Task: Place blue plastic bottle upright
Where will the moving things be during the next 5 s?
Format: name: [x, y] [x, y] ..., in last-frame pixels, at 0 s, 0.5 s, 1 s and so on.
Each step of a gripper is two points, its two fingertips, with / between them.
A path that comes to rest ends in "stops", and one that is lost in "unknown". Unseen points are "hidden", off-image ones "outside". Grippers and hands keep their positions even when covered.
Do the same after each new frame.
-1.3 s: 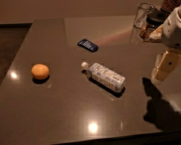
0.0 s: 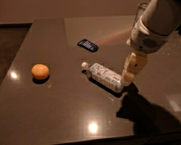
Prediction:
clear plastic water bottle: [105, 77] [105, 77] [105, 77] [105, 77] [105, 77] [105, 75] [102, 70] [97, 63] [90, 56] [86, 52] [81, 49]
robot gripper: [124, 85]/[126, 64] [107, 89]/[113, 67] [92, 92]/[101, 69] [87, 91]/[98, 69] [89, 87]/[98, 70] [92, 80]/[98, 68] [91, 73]/[94, 61] [87, 65]/[90, 50] [82, 59]/[84, 41] [79, 56]/[81, 38] [76, 53]/[77, 35]

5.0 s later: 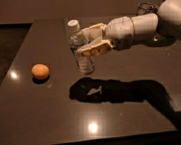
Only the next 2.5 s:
clear plastic water bottle: [81, 49] [85, 52] [88, 56] [91, 58] [92, 57] [93, 57]
robot gripper: [76, 53]/[77, 35] [81, 55]/[83, 39] [85, 58]/[88, 42] [89, 60]/[92, 44] [90, 59]/[93, 44] [91, 59]/[94, 44]

